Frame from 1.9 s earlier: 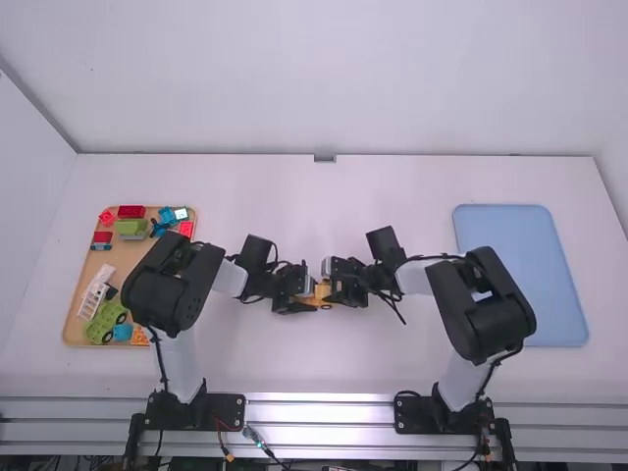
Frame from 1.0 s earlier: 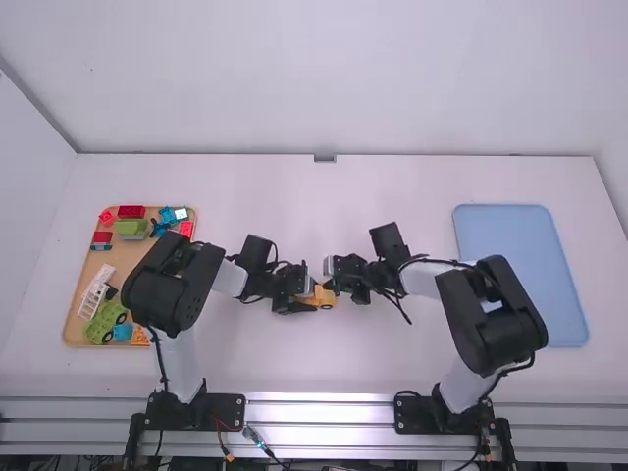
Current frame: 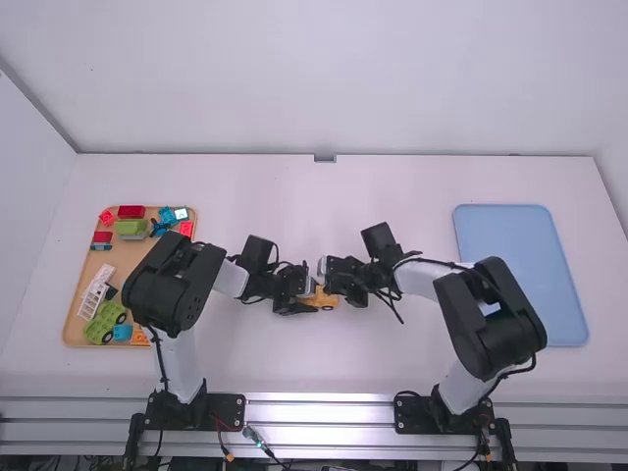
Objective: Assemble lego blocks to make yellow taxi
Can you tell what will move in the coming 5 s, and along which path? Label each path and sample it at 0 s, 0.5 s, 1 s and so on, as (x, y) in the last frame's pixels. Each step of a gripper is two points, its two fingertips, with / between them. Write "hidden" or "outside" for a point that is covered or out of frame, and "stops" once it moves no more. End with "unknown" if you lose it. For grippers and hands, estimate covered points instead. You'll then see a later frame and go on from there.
yellow toy car base: (318, 297) (317, 297) (315, 295) (317, 291) (318, 287) stops
robot's left gripper: (318, 287)/(316, 309) (318, 287)/(316, 309) (317, 286)/(315, 308) (317, 284)/(316, 306) (320, 275)/(318, 298) (317, 267)/(316, 303) (264, 240)/(274, 277) (181, 228)/(221, 235) (137, 245)/(178, 238) (150, 245)/(182, 243) (162, 259)/(183, 258)
robot's right gripper: (327, 291)/(327, 291) (325, 291)/(325, 291) (322, 290)/(322, 290) (335, 285)/(336, 255) (344, 286)/(350, 249) (343, 283)/(350, 245) (342, 275)/(350, 237) (339, 258)/(350, 220) (339, 254)/(350, 216) stops

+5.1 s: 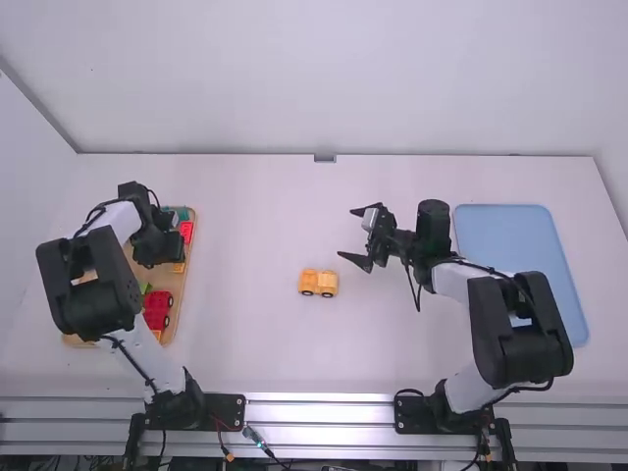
small yellow brick: (178, 263) (178, 263) (178, 263) hidden hidden hidden hidden (302, 221) (305, 223) (305, 226) (308, 228)
robot's left gripper: (162, 261)/(184, 259) (165, 260)/(183, 259) (169, 264)/(184, 263) (172, 268)/(182, 267) (168, 258)/(179, 257) (211, 224)/(220, 227) (295, 224)/(298, 233) (308, 218)/(310, 229) (308, 222)/(310, 232) (309, 221)/(311, 237) (307, 212)/(313, 248)
robot's right gripper: (339, 251)/(350, 212) (339, 252)/(350, 212) (339, 251)/(350, 212) (339, 251)/(350, 212) (336, 245)/(346, 203) (333, 232)/(350, 200) (320, 226)/(321, 200) (309, 233)/(304, 210) (307, 233)/(303, 215) (304, 229)/(302, 219) (304, 230)/(301, 220)

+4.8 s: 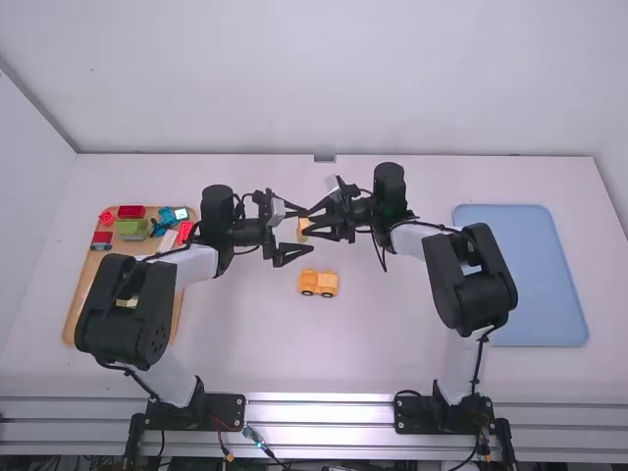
small yellow brick: (304, 229) (313, 226) (320, 228) (321, 244) hidden hidden hidden hidden hidden hidden hidden
robot's left gripper: (307, 211)/(313, 247) (304, 216)/(313, 249) (283, 228)/(303, 252) (221, 218)/(256, 226) (148, 242)/(181, 224) (152, 242)/(185, 224) (147, 234)/(180, 216) (147, 234)/(181, 216) (165, 225)/(200, 216) (232, 232)/(259, 255) (274, 248)/(277, 286)
robot's right gripper: (303, 231)/(301, 221) (304, 224)/(303, 214) (317, 222)/(320, 217) (313, 241)/(317, 232) (287, 259)/(288, 248) (278, 276)/(277, 266) (266, 284)/(265, 273) (269, 285)/(268, 273) (270, 288)/(271, 254) (301, 248)/(310, 209) (344, 252)/(368, 219)

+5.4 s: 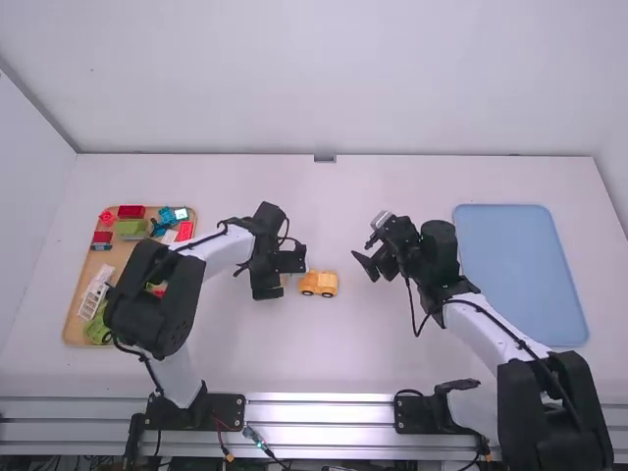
robot's left gripper: (272, 262)/(275, 296) (274, 270)/(276, 293) (273, 281)/(274, 292) (272, 261)/(279, 269) (270, 277)/(280, 271) (270, 290)/(271, 279) (271, 299)/(274, 263) (256, 233)/(295, 225) (280, 209)/(290, 246) (276, 239)/(271, 276) (274, 257)/(276, 293)
robot's right gripper: (353, 251)/(380, 221) (353, 251)/(381, 221) (353, 251)/(380, 221) (353, 249)/(381, 219) (353, 247)/(380, 216) (353, 248)/(380, 217) (353, 248)/(380, 217) (353, 248)/(380, 217) (353, 248)/(380, 216) (353, 248)/(380, 216) (343, 251)/(368, 217)

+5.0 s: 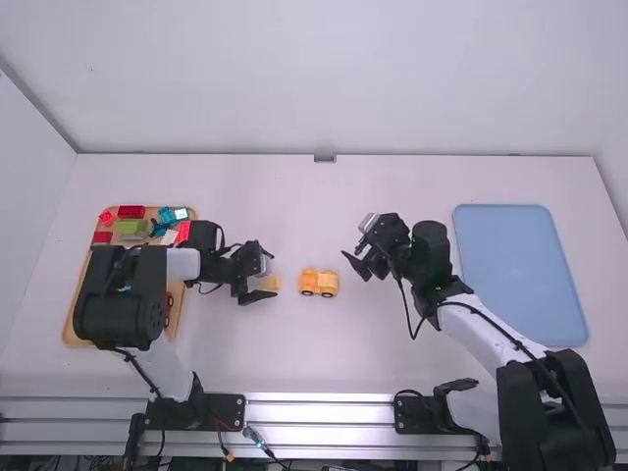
small yellow brick: (270, 283) (270, 283) (272, 284) (275, 271) (286, 268) (299, 275) (308, 278) stops
robot's left gripper: (274, 257)/(276, 293) (270, 271)/(275, 299) (272, 281)/(273, 291) (275, 270)/(276, 280) (289, 264)/(289, 274) (302, 270)/(301, 281) (312, 273)/(311, 284) stops
robot's right gripper: (343, 251)/(368, 217) (343, 251)/(368, 217) (343, 251)/(368, 217) (342, 266)/(363, 230) (324, 303)/(328, 265) (319, 298)/(325, 264) (319, 289)/(322, 271) stops

